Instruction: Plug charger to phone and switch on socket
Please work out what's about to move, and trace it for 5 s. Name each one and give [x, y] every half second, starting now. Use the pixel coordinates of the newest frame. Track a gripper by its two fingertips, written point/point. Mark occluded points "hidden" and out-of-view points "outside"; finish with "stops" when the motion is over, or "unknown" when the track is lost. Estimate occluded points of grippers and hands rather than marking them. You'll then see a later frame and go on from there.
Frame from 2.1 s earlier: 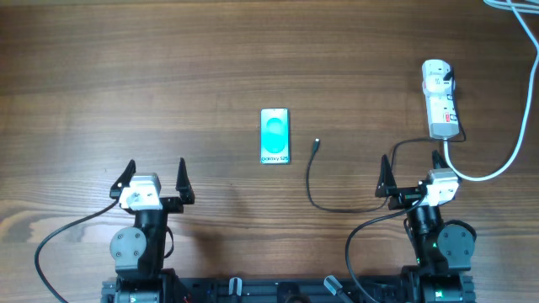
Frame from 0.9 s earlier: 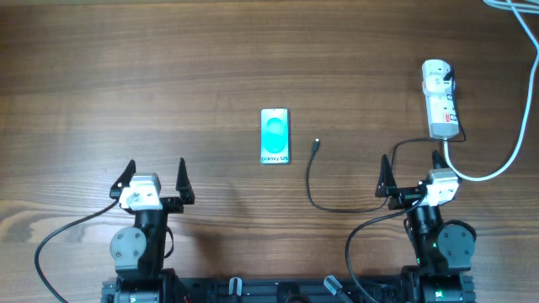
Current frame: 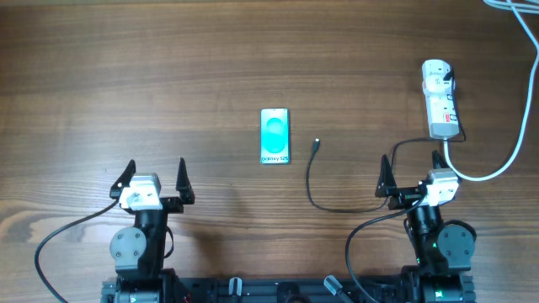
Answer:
robot's left gripper: [135, 161]/[182, 161] [135, 161]/[182, 161] [135, 161]/[182, 161] [135, 161]/[182, 161] [140, 160]/[186, 161] [155, 158]/[199, 165] [154, 160]/[198, 165] [166, 139]/[209, 153] [184, 131]/[220, 144] [205, 129]/[240, 135] [198, 134]/[246, 129]

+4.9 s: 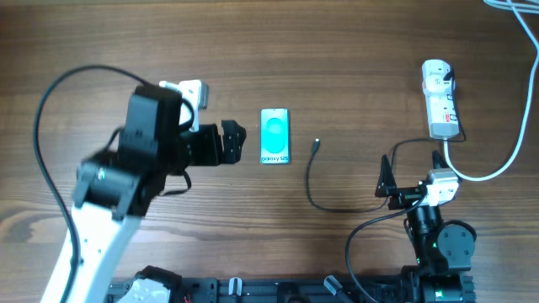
robot's left gripper: [200, 134]/[244, 133] [246, 128]/[293, 127] [246, 140]/[293, 132] [244, 136]/[289, 130] [250, 128]/[293, 121] [251, 129]/[294, 121] [256, 128]/[296, 124] [261, 122]/[300, 119] stops

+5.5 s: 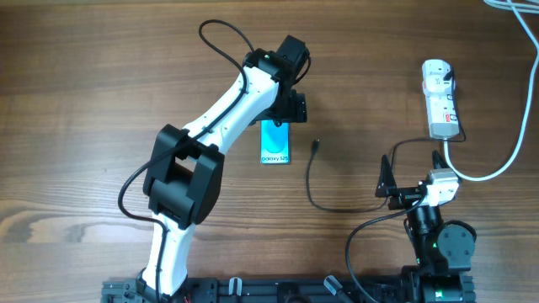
robot's left gripper: [257, 121]/[296, 119] [256, 126]/[294, 124] [257, 127]/[294, 126] [258, 126]/[296, 125] [257, 134]/[294, 133] [257, 137]/[294, 136] [262, 140]/[299, 141] [261, 139]/[298, 140] [256, 132]/[293, 132] stops

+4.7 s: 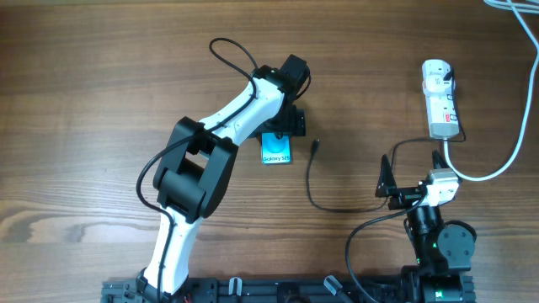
phone with turquoise screen: [276, 136] [276, 136] [276, 136] [276, 136] [278, 138] [292, 134] [289, 111] [273, 83] [268, 79] [264, 76] [262, 76]
robot's left gripper: [258, 135]/[294, 134] [259, 135]/[293, 134] [263, 135]/[290, 135] [262, 135]/[290, 135] [261, 131]/[290, 130] [283, 138]/[312, 131] [288, 117]/[305, 95] [269, 92]/[271, 60] [264, 89]/[265, 55] stops

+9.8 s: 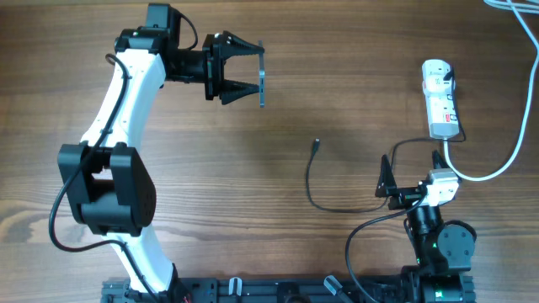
robot's left gripper: [261, 86]/[262, 52] [261, 85]/[262, 52] [261, 85]/[262, 54] [260, 86]/[263, 55] [259, 87]/[263, 57] [259, 87]/[263, 58] [259, 87]/[263, 58] [261, 88]/[265, 59] [266, 90]/[270, 62] stops
robot's right gripper: [385, 156]/[432, 152] [385, 156]/[432, 152] [385, 156]/[432, 152] [385, 156]/[432, 152] [369, 163]/[375, 165] [365, 174]/[377, 157] [338, 133]/[378, 121] [239, 108]/[290, 100] [255, 89]/[287, 90] [260, 87]/[280, 87] [263, 83]/[284, 84]

